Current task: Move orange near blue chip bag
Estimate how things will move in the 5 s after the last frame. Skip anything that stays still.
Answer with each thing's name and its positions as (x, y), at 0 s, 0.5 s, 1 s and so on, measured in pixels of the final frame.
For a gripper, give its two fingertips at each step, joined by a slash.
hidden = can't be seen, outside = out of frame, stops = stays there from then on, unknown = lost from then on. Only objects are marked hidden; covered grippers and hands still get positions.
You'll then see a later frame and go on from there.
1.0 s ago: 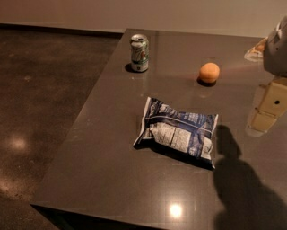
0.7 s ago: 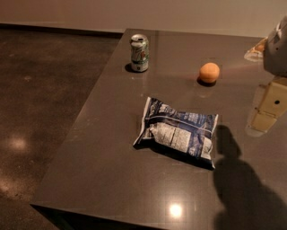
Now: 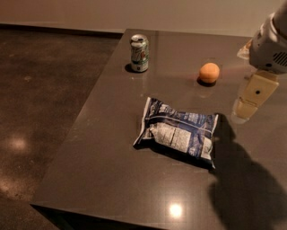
orange: (209, 73) (209, 73) (209, 73) (209, 73) (209, 73) (209, 73) (209, 73) (206, 75) (202, 76) (201, 79) (199, 84)
robot gripper: (238, 120)/(239, 55) (224, 112)/(233, 55) (217, 103)/(233, 57) (213, 96)/(230, 59) (208, 90)/(225, 62) (204, 89)/(220, 64) (202, 88)/(217, 65) (203, 85)/(211, 68) (202, 84)/(206, 71) (203, 88)/(205, 73) (204, 94)/(203, 78)

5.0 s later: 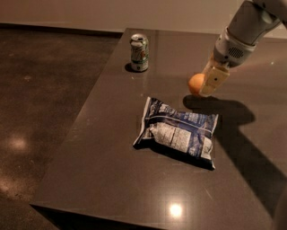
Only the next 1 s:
orange: (199, 84) (195, 96) (190, 105)
robot gripper: (204, 94)/(203, 78) (203, 106)/(198, 89) (200, 115)/(193, 97)

